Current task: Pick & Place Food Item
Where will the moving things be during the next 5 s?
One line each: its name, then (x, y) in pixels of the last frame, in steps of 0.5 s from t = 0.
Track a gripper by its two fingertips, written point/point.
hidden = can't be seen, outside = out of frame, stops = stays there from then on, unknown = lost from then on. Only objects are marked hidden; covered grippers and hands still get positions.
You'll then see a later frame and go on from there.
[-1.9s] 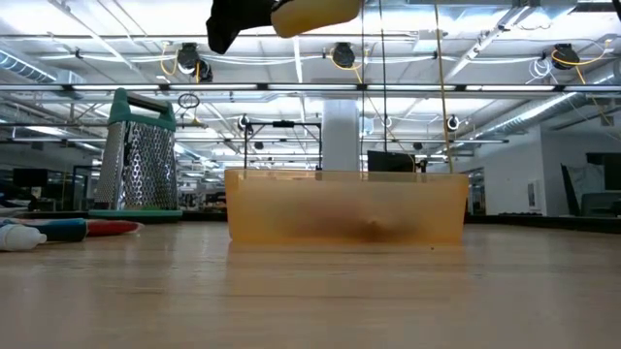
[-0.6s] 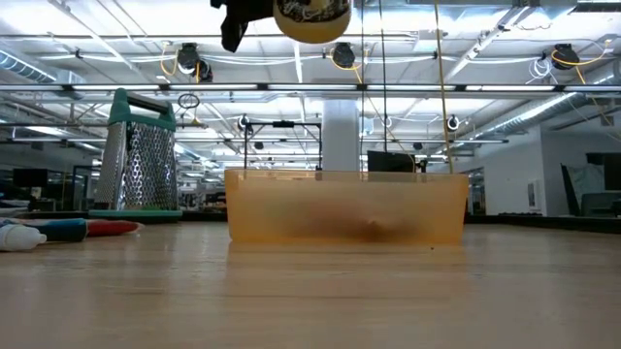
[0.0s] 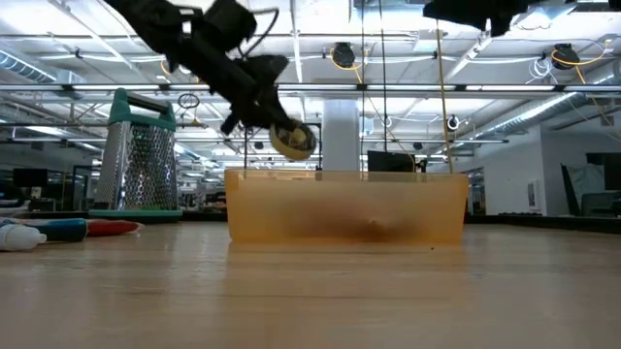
robot's left gripper: (292, 132)/(295, 130) (298, 174)/(300, 172) (292, 181)/(295, 178) (294, 179)/(297, 176) (294, 185)/(297, 182) (296, 191)/(300, 189) (291, 184)/(306, 173) (294, 113)/(305, 92) outside outside outside
robot's right gripper: outside/(420, 11) (422, 6)/(429, 16) (419, 12)/(429, 21) (419, 11)/(429, 21) (419, 10)/(429, 20) (419, 7)/(427, 18) (419, 8)/(428, 18) (419, 9)/(427, 19) (419, 9)/(427, 19) (419, 8)/(427, 19) (421, 3)/(429, 15)

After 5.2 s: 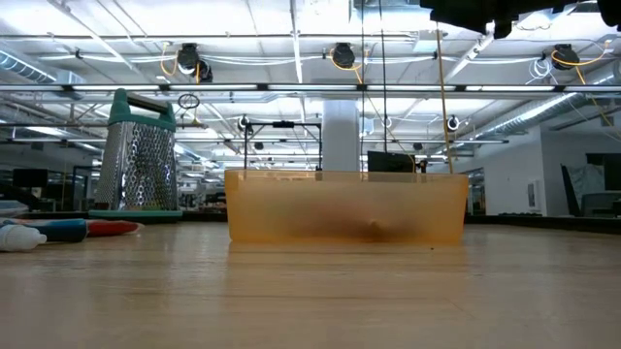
round yellow cheese with white label: hidden hidden hidden (131, 63) (213, 67) (282, 111) (297, 157) (299, 165) (305, 167) (303, 172) (299, 172)
robot's left gripper: outside outside outside outside (243, 63)/(246, 59) (277, 120)/(280, 119) (291, 157)/(294, 157) (297, 166)/(300, 165) (290, 166)/(306, 165) (283, 170)/(305, 169) (274, 170)/(298, 171)

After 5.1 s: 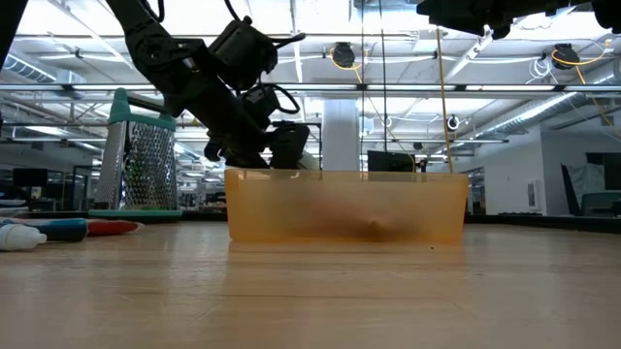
round yellow cheese with white label: (299, 172) (296, 177) (292, 183) (290, 186) hidden hidden hidden hidden hidden hidden hidden
red snack packet: (76, 228) (76, 228) (76, 228) (76, 228) (76, 228) (76, 228) (76, 228) (72, 224) (70, 224) (68, 189) (155, 95)
robot's left gripper: (273, 171)/(298, 171) (274, 183)/(298, 179) (284, 190)/(308, 183) (281, 154)/(301, 143) (190, 138)/(209, 125) outside/(12, 151) outside outside outside (29, 159)/(29, 159) (130, 74)/(130, 74)

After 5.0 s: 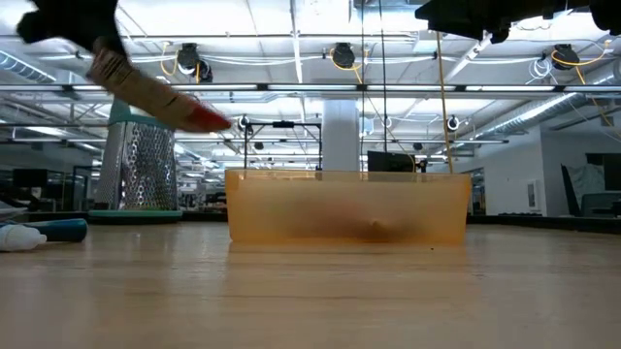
red snack packet: (155, 95) (278, 48) (336, 123) (360, 192) (360, 215) stops
blue marker: (41, 231) (41, 231) (41, 231) (41, 231) (41, 231) (41, 231) (41, 231) (41, 231) (41, 231) (56, 215) (91, 184)
robot's left gripper: (130, 74)/(130, 74) (248, 30)/(248, 30) (313, 112)/(313, 112) (328, 163)/(328, 163) (311, 181)/(315, 180) (254, 124)/(262, 116) (89, 126)/(101, 119) (17, 185)/(32, 190) outside/(12, 229) outside/(9, 254) (86, 190)/(93, 189)
robot's right gripper: (417, 14)/(426, 24) (417, 14)/(426, 24) (417, 14)/(426, 24) (417, 15)/(426, 24) (417, 15)/(426, 24) (417, 16)/(426, 25) (416, 14)/(425, 24) (415, 3)/(421, 16) (415, 4)/(421, 17) (415, 4)/(421, 17) (405, 3)/(403, 17)

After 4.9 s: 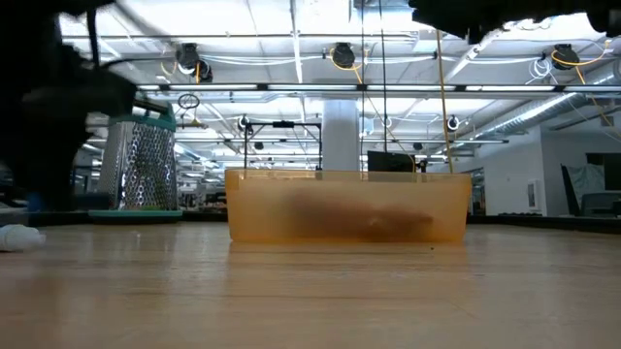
blue marker: (68, 202) (185, 116) (259, 67) (264, 70) (273, 75) (293, 96) (312, 116) hidden hidden hidden hidden
robot's left gripper: (53, 212)/(59, 213) (207, 99)/(211, 92) (256, 91)/(257, 83) (265, 80)/(266, 71) (264, 81)/(265, 69) (275, 60)/(276, 19) (259, 42)/(266, 12) (216, 135)/(232, 115) (213, 149)/(232, 131) (213, 153)/(232, 133) (155, 133)/(147, 86)
robot's right gripper: (410, 3)/(412, 17) (367, 58)/(365, 54) (287, 45)/(287, 59) (282, 45)/(280, 63) (282, 53)/(281, 59) (282, 55)/(281, 60) (305, 99)/(307, 103) (359, 142)/(362, 143) (383, 165)/(387, 166) (373, 157)/(383, 164) (371, 154)/(383, 162)

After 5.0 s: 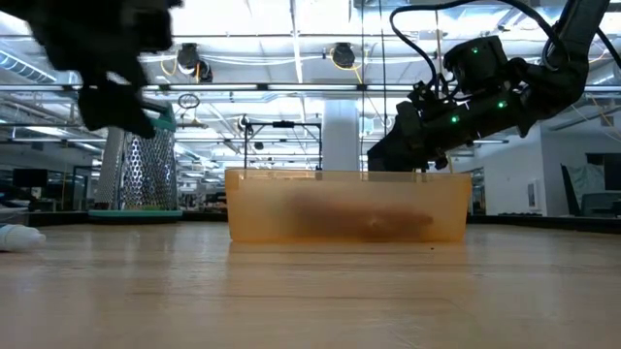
small white bottle: (14, 238) (14, 238) (14, 238) (27, 236) (151, 143) (255, 68) (308, 27) hidden hidden hidden hidden
robot's left gripper: (155, 133)/(147, 86) (42, 224)/outside (41, 258)/outside (39, 259)/(15, 265) (162, 161)/(158, 158) (277, 59)/(277, 46) (313, 27)/(311, 10) (368, 38)/(368, 22) (368, 33)/(368, 16) (363, 21)/(362, 4) outside
robot's right gripper: (371, 154)/(383, 162) (371, 154)/(383, 162) (371, 154)/(383, 162) (372, 155)/(383, 162) (362, 129)/(367, 139) (359, 71)/(353, 65) (341, 41)/(331, 39) (344, 28)/(332, 26) (342, 38)/(334, 35) stops

